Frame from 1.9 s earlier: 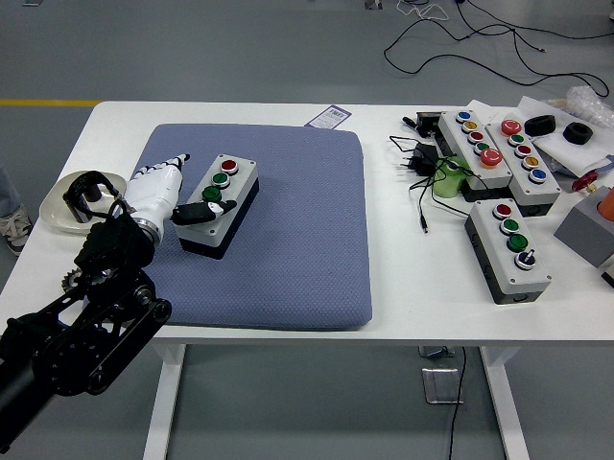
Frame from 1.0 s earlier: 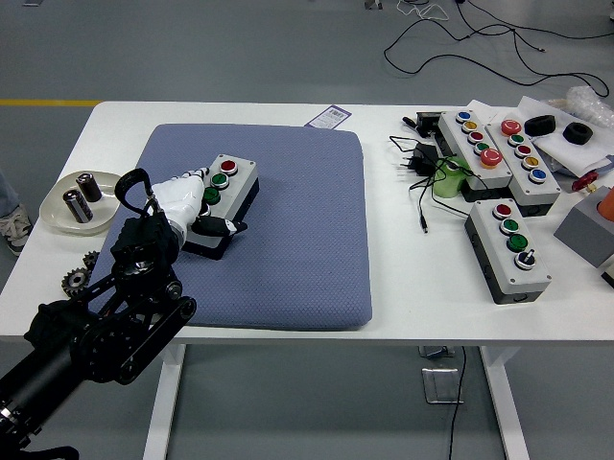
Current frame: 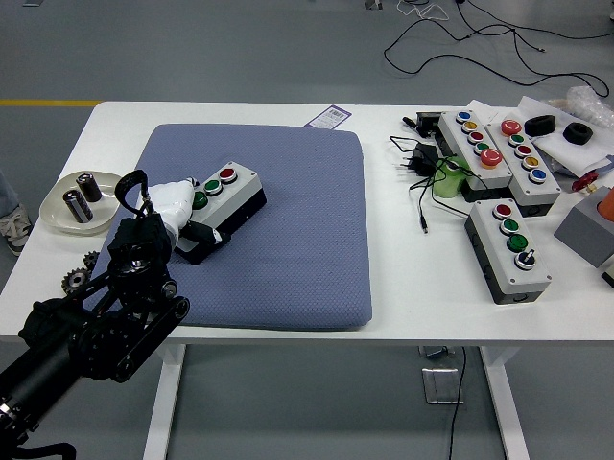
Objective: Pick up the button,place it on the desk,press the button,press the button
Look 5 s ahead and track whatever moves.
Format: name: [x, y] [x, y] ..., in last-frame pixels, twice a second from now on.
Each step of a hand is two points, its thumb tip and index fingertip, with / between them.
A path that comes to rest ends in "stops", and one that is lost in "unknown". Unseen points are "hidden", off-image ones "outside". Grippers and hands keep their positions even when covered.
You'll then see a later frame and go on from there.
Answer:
grey four-control button box: [218, 211] [217, 209] [219, 193] [241, 198] [250, 226] [248, 239] [242, 238] stops
white five-fingered robot hand: [229, 238]/[197, 182] [226, 237]/[194, 181] [219, 221]/[197, 164] [236, 232]/[233, 165] [242, 256]/[250, 192] [240, 267]/[253, 205] [235, 264]/[255, 198] [254, 202]/[256, 118] [264, 140]/[255, 121] [267, 180]/[255, 185] [272, 206]/[260, 204]

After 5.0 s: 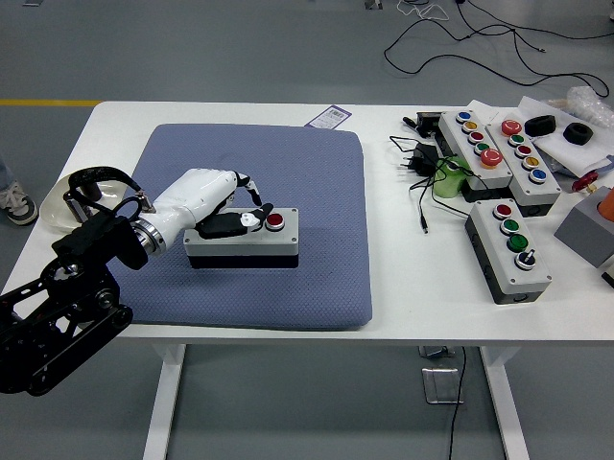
white five-fingered robot hand: [272, 206]/[260, 204] [267, 218]/[257, 215] [263, 226]/[253, 221] [267, 215]/[258, 210] [282, 212]/[272, 208] [288, 224]/[278, 220] [286, 226]/[275, 222] [243, 181]/[242, 177] [197, 148]/[209, 151] [158, 135]/[177, 140] [135, 129]/[157, 133]

